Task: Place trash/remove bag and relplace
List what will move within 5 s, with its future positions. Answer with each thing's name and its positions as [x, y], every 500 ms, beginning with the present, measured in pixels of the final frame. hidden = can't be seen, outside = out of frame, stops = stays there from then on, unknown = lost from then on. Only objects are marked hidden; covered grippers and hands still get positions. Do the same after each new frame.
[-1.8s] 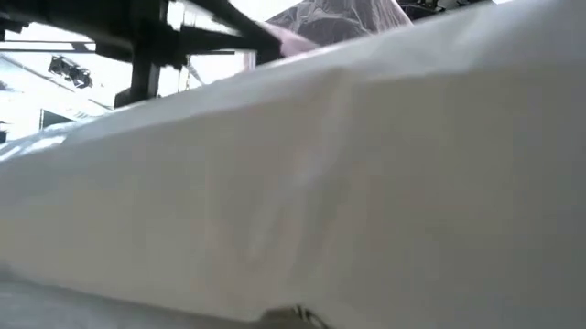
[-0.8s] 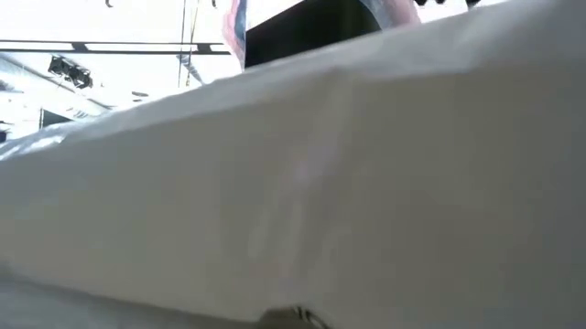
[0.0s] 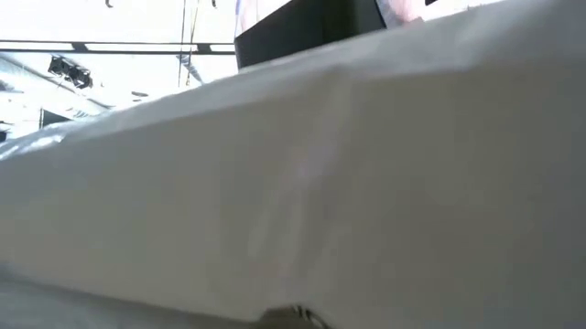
black trash bin: [311, 37] [313, 36] [313, 36] [313, 36] [313, 36] [313, 36] [313, 36] [313, 35] [315, 34] [320, 32] [325, 29]
translucent pink trash bag: [325, 5] [330, 4] [331, 4] [332, 4] [333, 4] [333, 4] [334, 4] [335, 4] [342, 3] [355, 3] [365, 2]

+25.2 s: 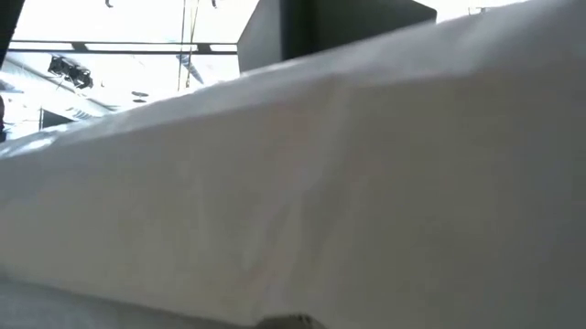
translucent pink trash bag: hidden [264, 4] [259, 9] hidden hidden hidden hidden [426, 2] [419, 1] hidden [255, 11]

